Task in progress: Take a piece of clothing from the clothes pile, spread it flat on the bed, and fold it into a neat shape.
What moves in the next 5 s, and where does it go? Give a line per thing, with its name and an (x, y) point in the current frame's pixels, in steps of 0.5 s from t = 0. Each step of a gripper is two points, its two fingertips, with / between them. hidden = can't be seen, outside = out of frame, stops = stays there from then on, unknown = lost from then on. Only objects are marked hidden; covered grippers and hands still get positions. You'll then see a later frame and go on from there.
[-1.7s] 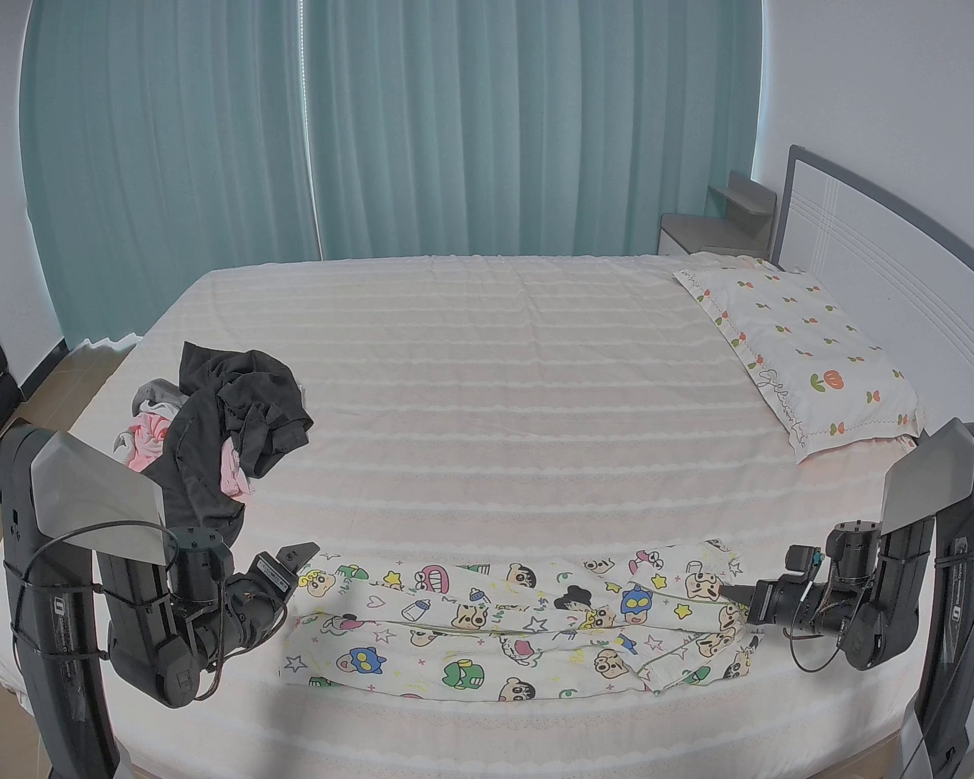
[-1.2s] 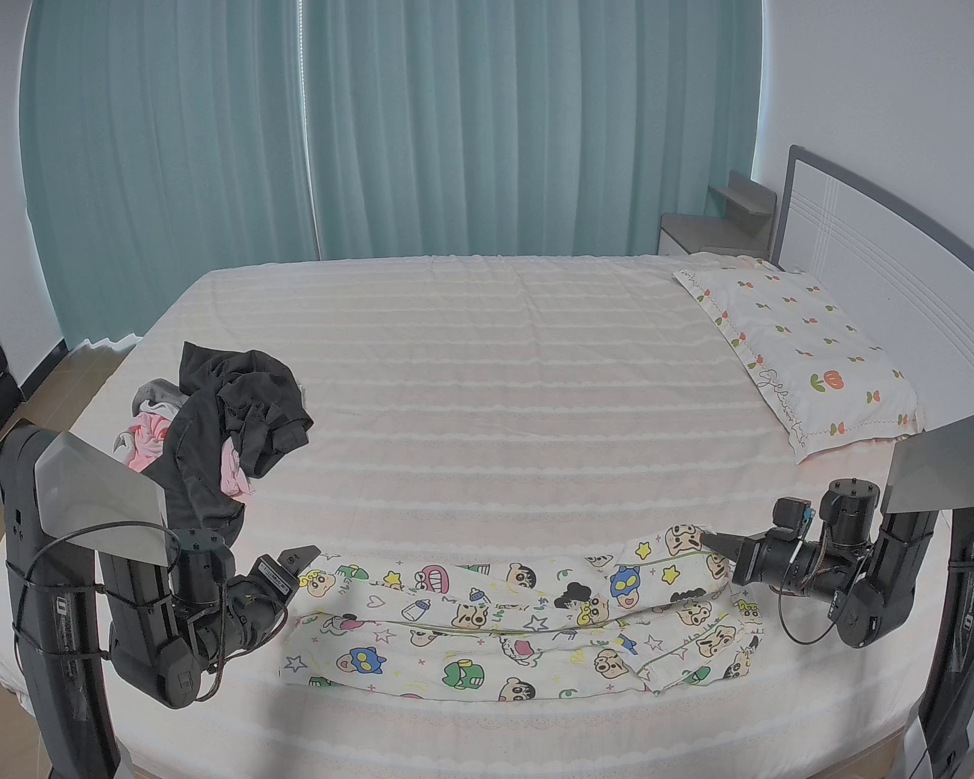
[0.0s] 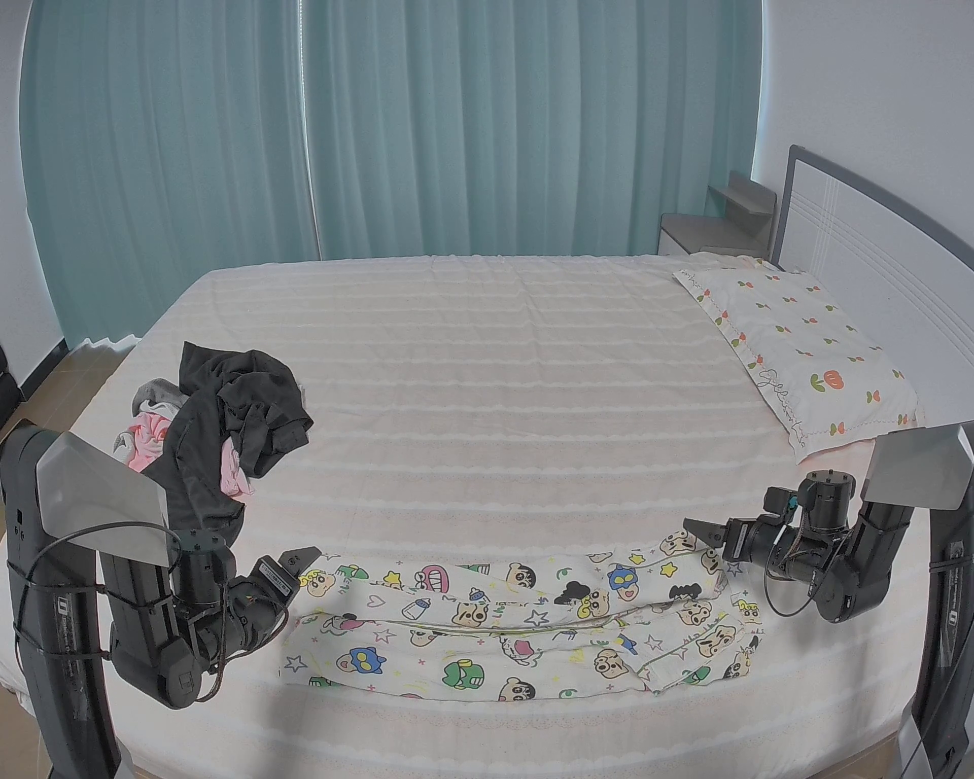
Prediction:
robot's left gripper: (284, 602)/(317, 553) (285, 602)/(317, 554) (285, 602)/(317, 554) (285, 597)/(319, 550) (283, 609)/(337, 578) (278, 573)/(335, 557) (292, 583)/(346, 568) (296, 586)/(349, 571) (316, 572)/(318, 572) (314, 524)/(317, 524) (317, 486)/(319, 486)
robot's right gripper: (685, 522)/(728, 523) (632, 558)/(678, 552) (638, 568)/(683, 576) (664, 553)/(707, 569) (679, 573)/(717, 590) (678, 589)/(716, 606) (677, 593)/(715, 609) (674, 602)/(714, 614) stops

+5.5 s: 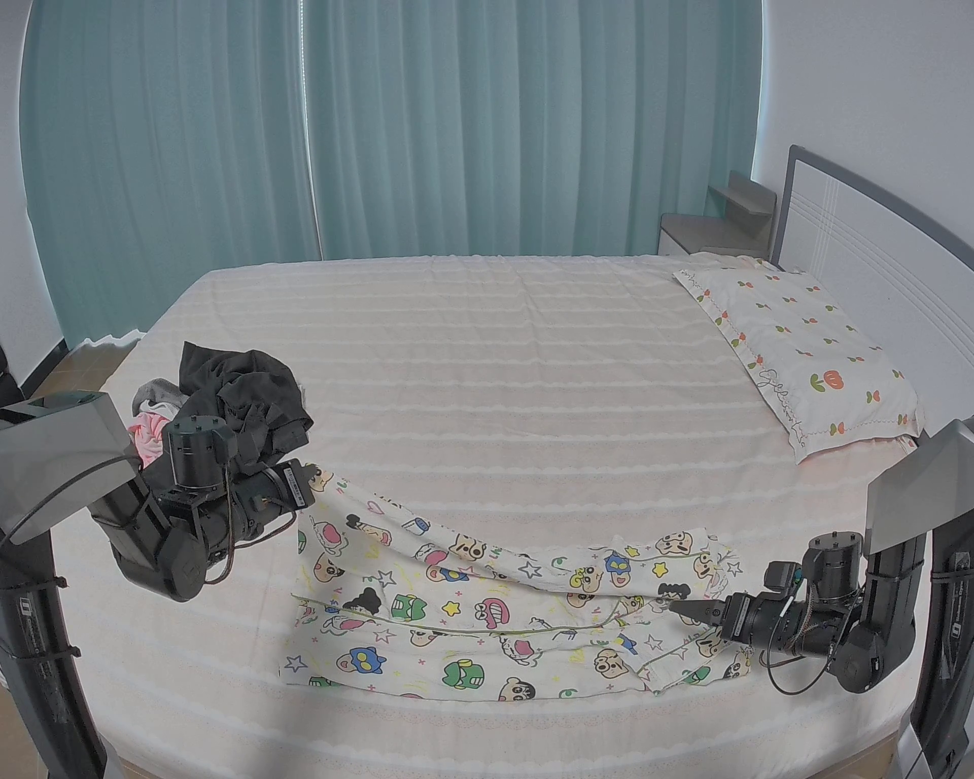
white cartoon-print garment: (507, 602) (514, 615) (519, 619) (519, 619) (519, 619) (519, 618) (518, 613) (516, 604) (516, 606) (519, 616) (519, 620)
robot's left gripper: (310, 472)/(312, 471) (302, 518)/(305, 518) (304, 554)/(306, 554) (304, 558)/(307, 557) (305, 558)/(307, 558) (305, 556)/(308, 555) (295, 532)/(298, 531) (299, 502)/(301, 502) (291, 505)/(293, 504) (289, 549)/(292, 548) (295, 576)/(298, 576)
robot's right gripper: (673, 605)/(713, 617) (676, 603)/(715, 615) (675, 568)/(713, 583) (679, 561)/(719, 576) (668, 577)/(712, 586) (688, 568)/(691, 569) (696, 562)/(697, 562) (707, 549)/(708, 550) (709, 553)/(711, 553) (710, 573)/(711, 573) (711, 599)/(712, 599)

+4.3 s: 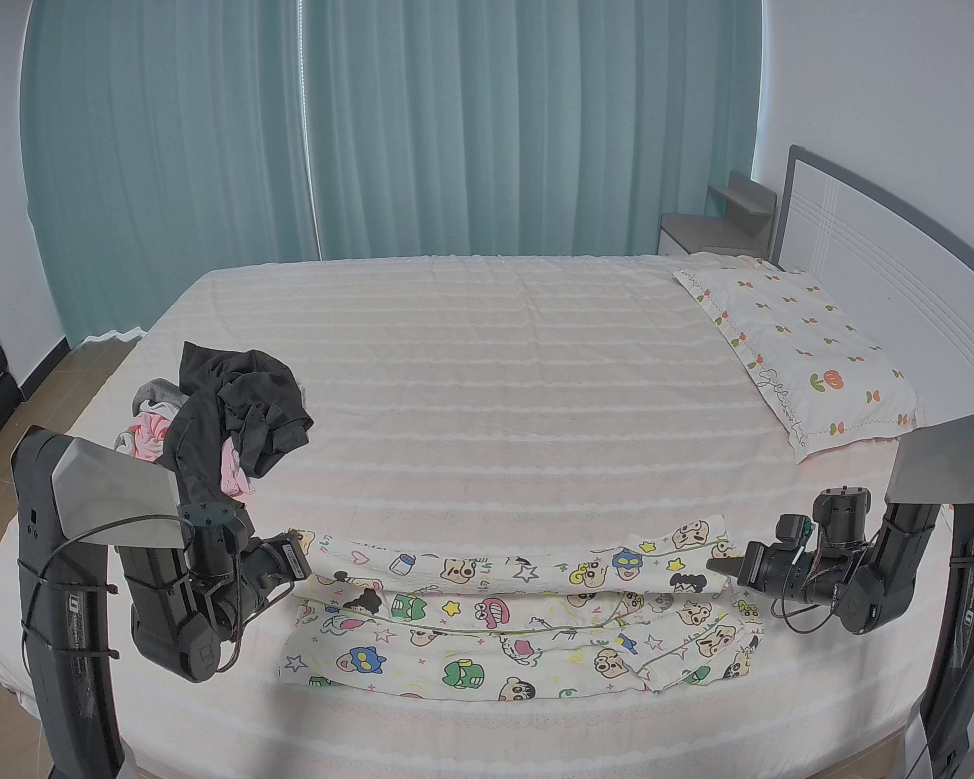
robot's left gripper: (289, 537)/(291, 536) (293, 567)/(296, 567) (298, 585)/(300, 585) (284, 592)/(315, 587) (262, 587)/(317, 569) (273, 586)/(330, 573) (290, 604)/(349, 609) (294, 616)/(356, 629) (319, 621)/(327, 622) (319, 622)/(324, 623) (282, 620)/(343, 632)
robot's right gripper: (709, 565)/(711, 565) (710, 588)/(712, 588) (713, 596)/(714, 596) (708, 599)/(720, 602) (703, 572)/(742, 583) (730, 581)/(766, 594) (740, 594)/(771, 605) (738, 604)/(769, 617) (741, 607)/(772, 620) (742, 593)/(774, 604) (742, 596)/(773, 607)

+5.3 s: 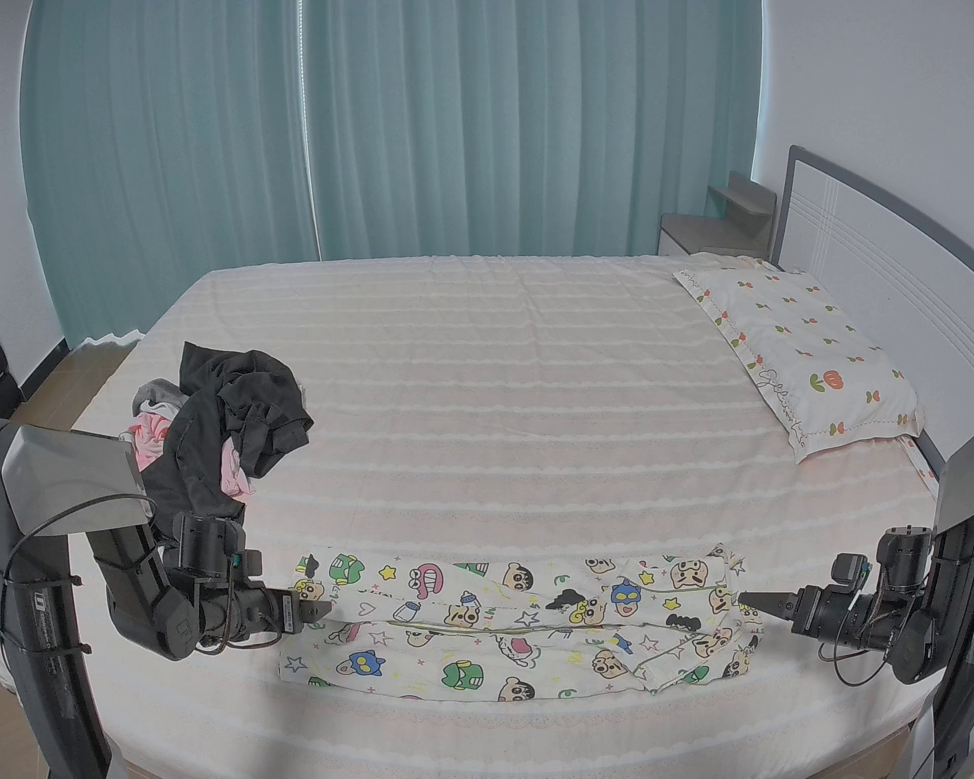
white cartoon-print garment: (519, 625) (519, 625) (519, 625) (512, 625) (477, 621) (399, 614) (304, 603) (303, 603) (345, 608) (392, 614) (404, 608)
robot's left gripper: (265, 595)/(325, 600) (294, 601)/(355, 608) (317, 612)/(362, 619) (330, 613)/(334, 614) (282, 585)/(286, 585) (183, 555)/(187, 554) (98, 510)/(101, 509) (177, 502)/(181, 501) (355, 527)/(360, 527) (413, 546)/(436, 543) (366, 550)/(444, 531)

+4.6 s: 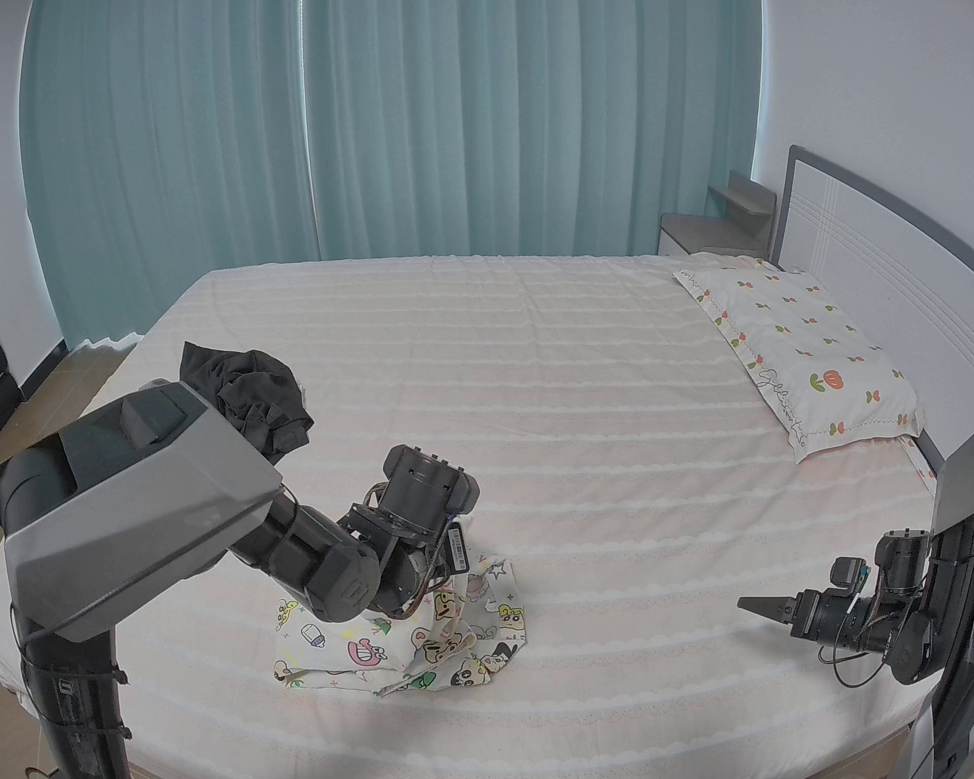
white cartoon-print garment: (402, 615) (405, 606) (408, 597) (419, 591) (444, 590) (514, 592) (535, 594) (545, 597) (554, 600) stops
robot's left gripper: (399, 551)/(452, 543) (352, 551)/(431, 531) (342, 575)/(414, 536) (337, 587)/(396, 544) (330, 587)/(384, 540) (331, 588)/(384, 540) stops
robot's right gripper: (741, 602)/(772, 612) (740, 604)/(772, 615) (738, 608)/(770, 618) (733, 611)/(765, 621) (721, 612)/(755, 618) (696, 599)/(741, 609) (594, 570)/(660, 574) (507, 569)/(587, 551) (572, 595)/(642, 560) (663, 602)/(732, 569) (607, 572)/(680, 548)

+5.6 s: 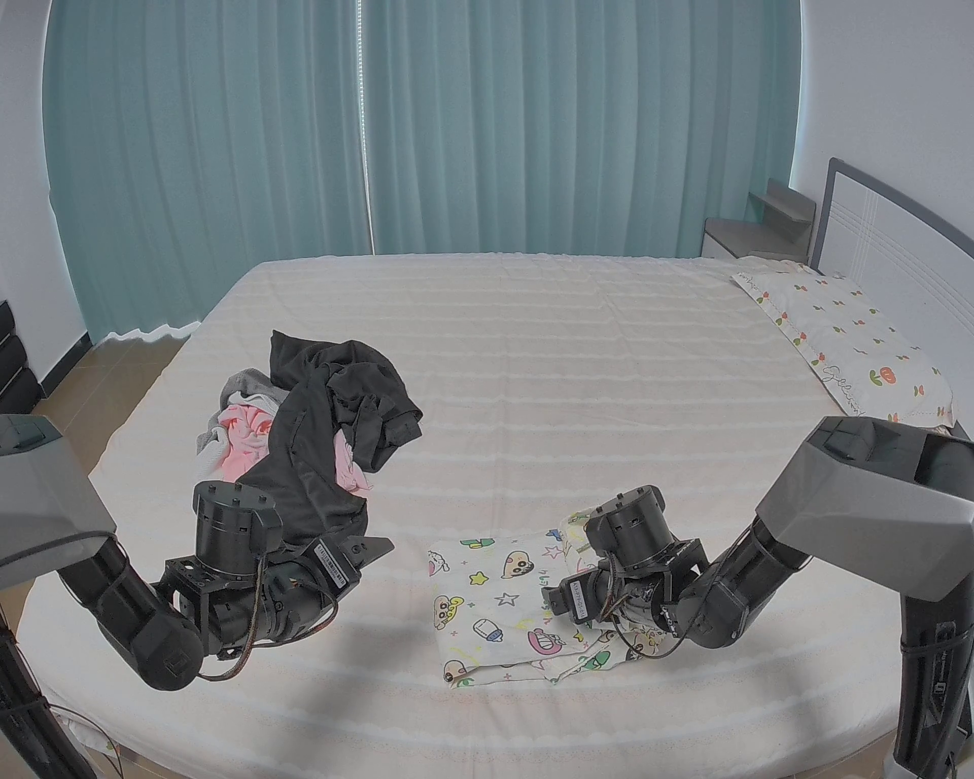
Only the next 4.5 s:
robot's right gripper: (550, 588)/(621, 563) (610, 585)/(613, 584) (655, 583)/(657, 583) (667, 598)/(670, 598) (661, 606)/(664, 606) (659, 586)/(697, 595) (644, 627)/(693, 620) (640, 631)/(670, 624) (664, 638)/(666, 638) (678, 638)/(680, 637)

